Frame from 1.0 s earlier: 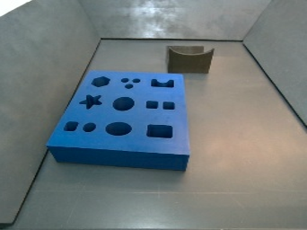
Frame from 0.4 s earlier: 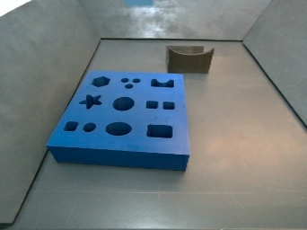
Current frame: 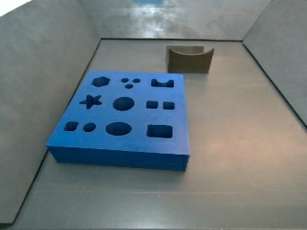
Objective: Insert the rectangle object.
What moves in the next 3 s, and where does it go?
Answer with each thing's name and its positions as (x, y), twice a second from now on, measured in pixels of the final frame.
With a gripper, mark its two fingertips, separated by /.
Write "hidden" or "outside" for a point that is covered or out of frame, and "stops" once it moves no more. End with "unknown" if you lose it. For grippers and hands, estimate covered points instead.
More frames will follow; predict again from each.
light blue rectangular block: (148, 0) (172, 30) (174, 75) (169, 90) (165, 104) (161, 117) (157, 127)
robot gripper: outside (152, 25)/(193, 28) (156, 76)/(192, 79) (153, 90)/(187, 93) (150, 105)/(183, 107) (146, 119)/(176, 122) (142, 131)/(171, 133)

